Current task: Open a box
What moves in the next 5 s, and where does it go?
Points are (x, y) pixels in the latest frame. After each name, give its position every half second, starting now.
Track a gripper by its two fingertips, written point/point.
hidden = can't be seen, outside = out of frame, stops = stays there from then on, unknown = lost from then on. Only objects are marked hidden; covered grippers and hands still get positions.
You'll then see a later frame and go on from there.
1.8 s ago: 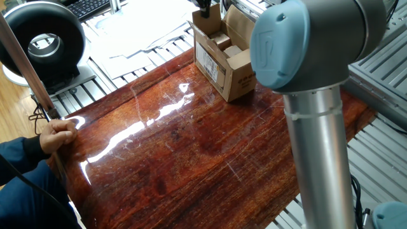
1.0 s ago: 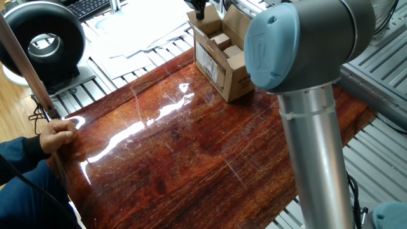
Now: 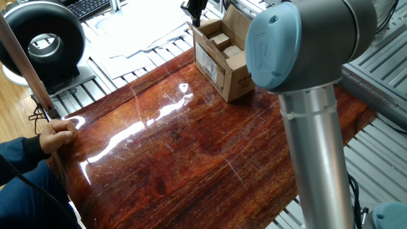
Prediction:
gripper: (195, 25)/(195, 25) (195, 26)/(195, 26) (196, 21)/(197, 21) (198, 16)/(198, 16) (204, 20)/(204, 20) (213, 30)/(213, 29) (217, 42)/(217, 41) (219, 49)/(219, 49) (223, 53)/(223, 52) (226, 48)/(226, 48) (225, 44)/(226, 44)

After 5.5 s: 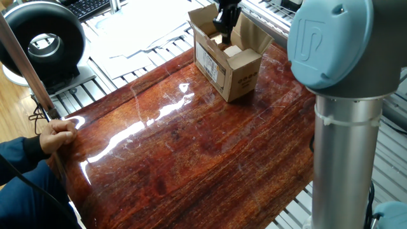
gripper: (225, 42)/(225, 42) (221, 42)/(221, 41) (220, 50)/(221, 50) (223, 56)/(223, 56) (226, 58)/(226, 58) (229, 54)/(229, 54) (231, 50)/(231, 50) (237, 52)/(237, 52) (242, 57)/(242, 57) (244, 60)/(244, 60) (243, 65)/(243, 64)

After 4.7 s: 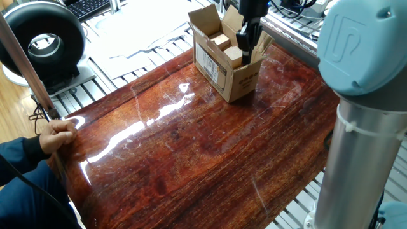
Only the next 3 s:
gripper: (244, 62)/(244, 62) (242, 66)/(242, 65) (246, 66)/(246, 66) (249, 66)/(250, 66) (248, 70)/(248, 70) (246, 71)/(246, 71) (247, 64)/(248, 63)

